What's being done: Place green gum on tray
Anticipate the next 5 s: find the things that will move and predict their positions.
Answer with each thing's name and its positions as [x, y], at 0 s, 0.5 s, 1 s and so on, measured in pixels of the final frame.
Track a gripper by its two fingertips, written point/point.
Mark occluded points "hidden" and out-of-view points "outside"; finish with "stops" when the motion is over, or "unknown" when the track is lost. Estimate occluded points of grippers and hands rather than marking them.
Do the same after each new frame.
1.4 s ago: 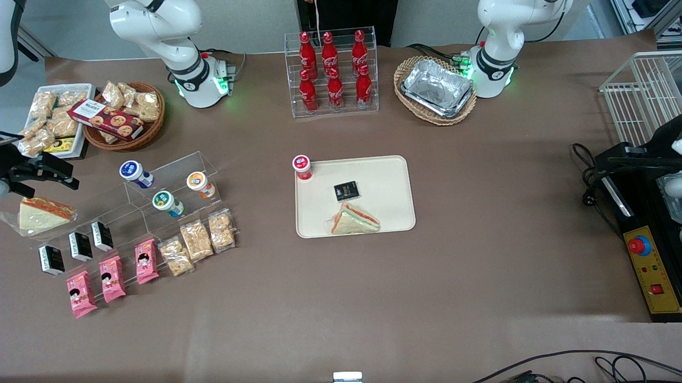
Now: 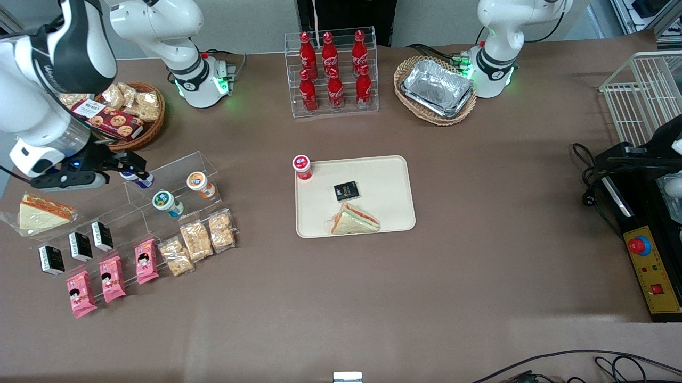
green gum bottle: [167, 203] [167, 203] [167, 203] [167, 203] [166, 202] [150, 187] [160, 172] [243, 155] [300, 163] [320, 178] hidden
gripper: [111, 181]/[145, 177] [132, 187]/[162, 185] [144, 199]/[173, 197] [151, 203]/[177, 201] [157, 203]/[174, 202] [138, 198]/[157, 196] [148, 164]/[172, 162] [232, 143]/[254, 143] [291, 156]/[311, 158] [314, 173]/[331, 174] [315, 181]/[332, 181]

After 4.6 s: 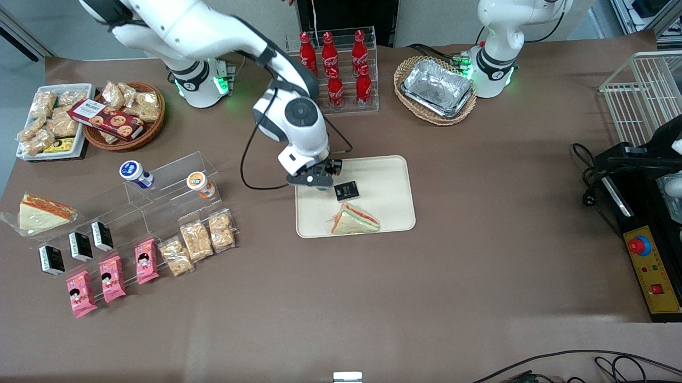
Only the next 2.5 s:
gripper: [314, 175]/[331, 176] [315, 181]/[332, 182] [312, 180]/[335, 182] [293, 177]/[323, 179] [192, 176]/[228, 177] [81, 189]/[120, 190]

